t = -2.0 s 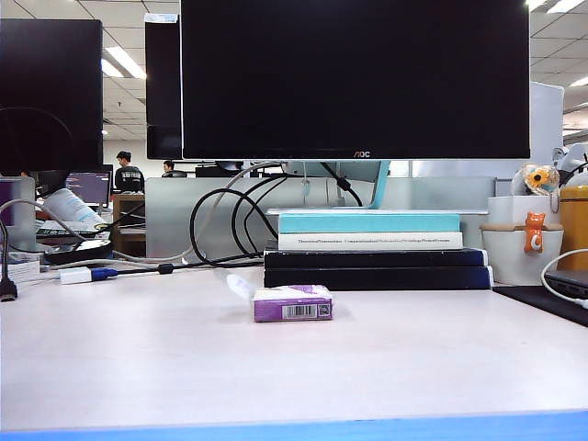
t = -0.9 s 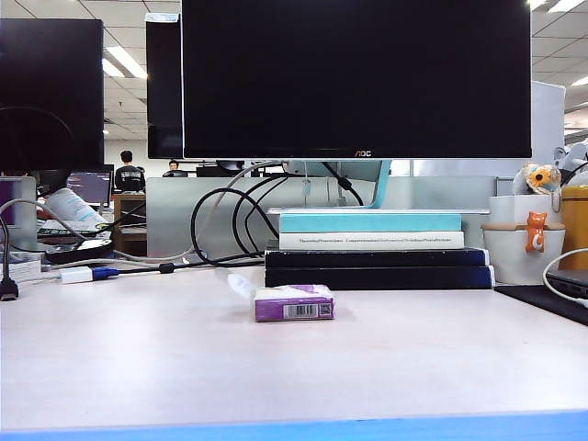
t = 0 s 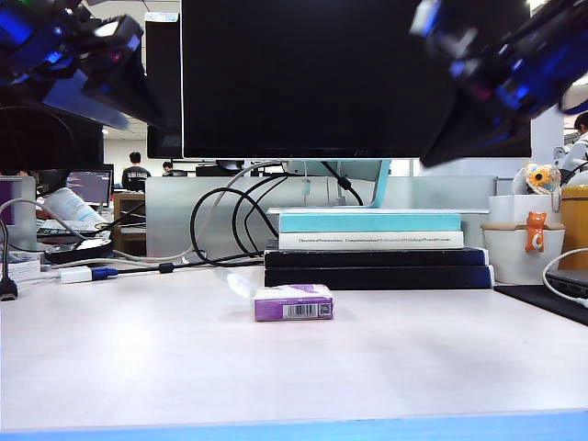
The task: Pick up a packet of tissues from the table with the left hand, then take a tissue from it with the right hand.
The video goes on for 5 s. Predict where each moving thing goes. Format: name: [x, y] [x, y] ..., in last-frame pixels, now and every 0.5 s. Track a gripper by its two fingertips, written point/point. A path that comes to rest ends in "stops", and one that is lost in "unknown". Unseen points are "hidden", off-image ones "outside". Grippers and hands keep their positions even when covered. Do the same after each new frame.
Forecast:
purple and white tissue packet: [293, 303] [293, 303] [293, 303] [293, 303] [293, 303] [295, 298] [306, 254] [316, 180] [312, 142] [313, 135] [310, 146]
robot's left gripper: [124, 121]/[164, 119] [133, 134]/[170, 130] [161, 188]/[188, 189] [163, 197]/[190, 197] [164, 197]/[190, 197] [163, 198]/[189, 198] [151, 178]/[201, 168] [225, 86]/[265, 37] [213, 113]/[258, 73] [233, 101]/[274, 36] [228, 92]/[271, 28]
robot's right gripper: [423, 163]/[423, 163] [352, 210]/[375, 217] [321, 271]/[331, 261] [292, 280]/[303, 265] [290, 291]/[300, 280] [293, 309]/[299, 301] [303, 241]/[307, 239] [324, 181]/[328, 182] [307, 98]/[310, 105] [322, 142]/[326, 143] [315, 139]/[319, 139]

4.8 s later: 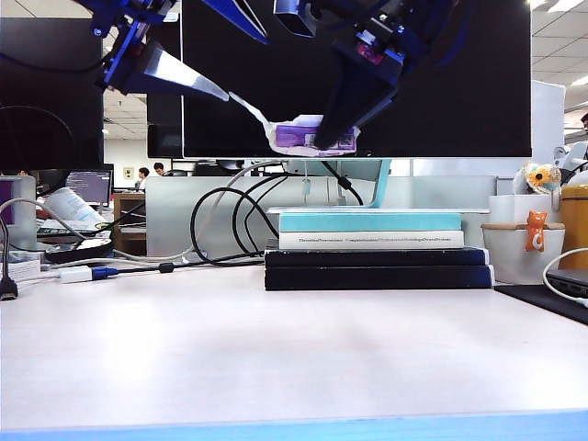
purple and white tissue packet: [312, 136] [306, 161] [307, 174] [303, 179] [301, 179] [302, 181] [302, 180] [300, 177] [295, 173] [295, 166] [299, 157]
robot's left gripper: [227, 93]/[270, 33] [259, 76]/[303, 2] [252, 90]/[300, 23] [254, 116]/[304, 56] [223, 152]/[280, 114] [216, 153]/[274, 120] [230, 140]/[281, 111] [241, 120]/[286, 106] [244, 134]/[281, 130] [236, 150]/[275, 151] [248, 136]/[288, 132]
robot's right gripper: [319, 140]/[322, 141] [311, 166]/[315, 166] [313, 184]/[318, 183] [313, 185]/[317, 184] [305, 183]/[309, 184] [307, 185]/[312, 185] [306, 182]/[311, 182] [304, 181]/[309, 181] [300, 179]/[305, 179] [299, 174]/[304, 174] [302, 156]/[307, 156]

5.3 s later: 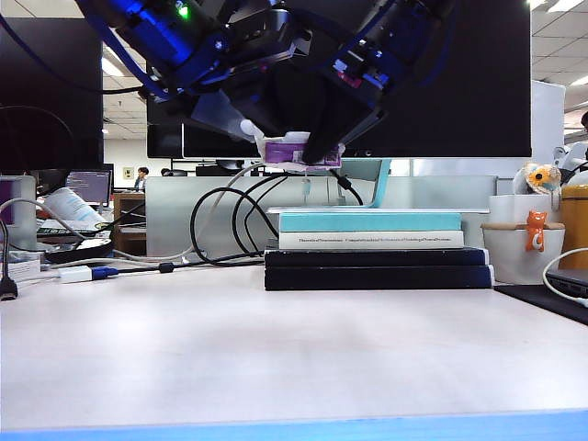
purple and white tissue packet: [301, 152] [300, 147] [300, 147] [294, 135] [281, 118] [271, 120] [258, 130] [234, 129] [245, 108] [267, 83] [264, 75]
robot's left gripper: [255, 136]/[290, 131] [267, 133]/[281, 130] [276, 132]/[279, 132] [268, 104]/[270, 103] [255, 70]/[258, 69] [268, 20]/[270, 18] [232, 74]/[234, 74] [228, 63]/[230, 62] [242, 32]/[243, 29] [251, 8]/[252, 5] outside
robot's right gripper: [303, 153]/[308, 153] [301, 147]/[306, 146] [301, 147]/[306, 147] [299, 138]/[304, 139] [291, 129]/[296, 131] [285, 148]/[306, 152] [273, 111]/[301, 126] [303, 39]/[309, 50] [288, 1]/[292, 16] outside/[282, 6] [281, 1]/[289, 26]

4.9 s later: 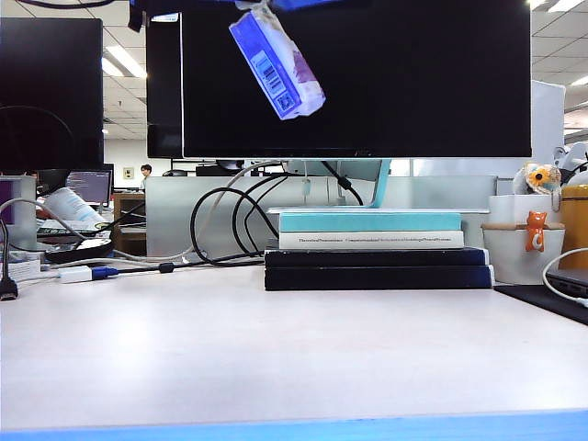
purple and white tissue packet: [277, 64] [211, 119] [255, 176] [198, 278] [190, 289] [190, 289] [190, 289] [190, 289] [191, 289] [206, 287] [210, 287]
robot's left gripper: outside [227, 46]/[228, 45] [240, 108]/[242, 106] [216, 155]/[260, 116] [103, 189]/[166, 176] [179, 267]/[249, 233] [177, 245]/[251, 222] [175, 279]/[249, 250] [194, 299]/[232, 284] [209, 285]/[213, 285] [174, 241]/[200, 245]
robot's right gripper: outside/[276, 0] [302, 37]/[318, 61] [309, 50]/[331, 70] [311, 53]/[334, 75] [313, 97]/[336, 115] [297, 84]/[323, 99] [306, 85]/[331, 103] [306, 67]/[329, 90] [305, 56]/[327, 85] stops

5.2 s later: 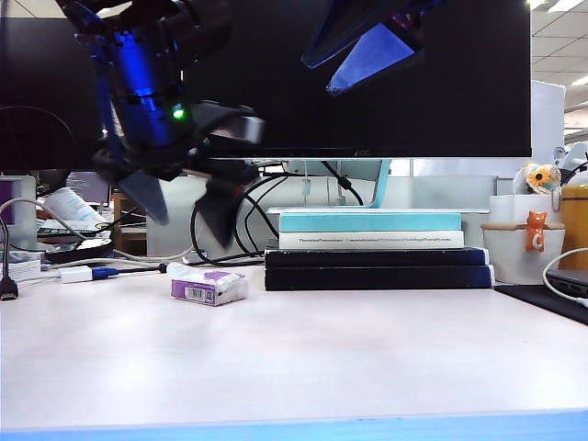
purple and white tissue packet: [210, 287] [210, 287] [210, 287] [210, 287] [210, 287] [210, 287] [210, 287] [209, 287] [212, 276] [229, 233] [254, 165]
robot's left gripper: [169, 224]/[230, 247] [163, 223]/[204, 255] [154, 224]/[197, 244] [132, 231]/[165, 228] [121, 202]/[153, 198] [113, 200]/[145, 197] [116, 198]/[147, 193] [115, 200]/[146, 195] [115, 200]/[146, 195] [133, 197]/[161, 187] [170, 101]/[174, 80]
robot's right gripper: [310, 54]/[331, 84] [310, 55]/[331, 84] [322, 60]/[337, 77] [347, 15]/[369, 28] [273, 147]/[299, 160] [221, 192]/[255, 209] [201, 232]/[237, 243] [198, 260]/[234, 265] [207, 278]/[213, 279] [232, 199]/[237, 200] [266, 164]/[270, 164]

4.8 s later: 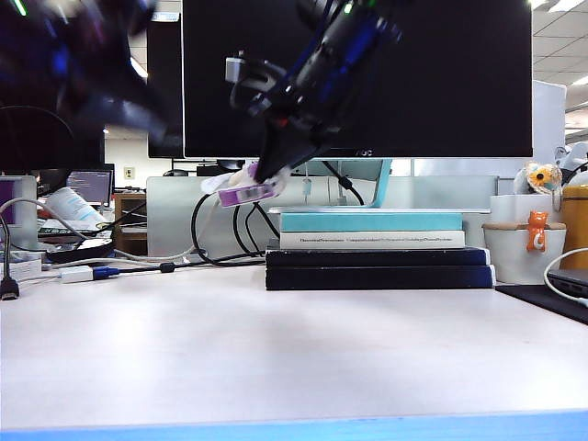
purple and white tissue packet: [252, 185] [259, 120] [241, 87] [222, 78] [220, 82] [217, 74] [217, 69] [220, 67] [228, 65] [229, 75] [240, 56]
robot's left gripper: [162, 134]/[172, 117] [173, 89]/[171, 64] [180, 57]/[175, 31] [179, 61]/[175, 35] [174, 72]/[172, 47] [176, 74]/[174, 51] [179, 58]/[178, 48] [196, 37]/[196, 34] [199, 32]/[198, 29] [195, 54]/[195, 51] [203, 32]/[202, 29]
robot's right gripper: [258, 175]/[262, 175] [268, 93]/[271, 94] [280, 91]/[282, 94] [234, 62]/[236, 66] [235, 67]/[236, 70] [226, 58]/[228, 61] [225, 53]/[227, 56] [229, 55]/[231, 59] [225, 49]/[237, 69] [238, 56]/[248, 78] [226, 33]/[249, 86]

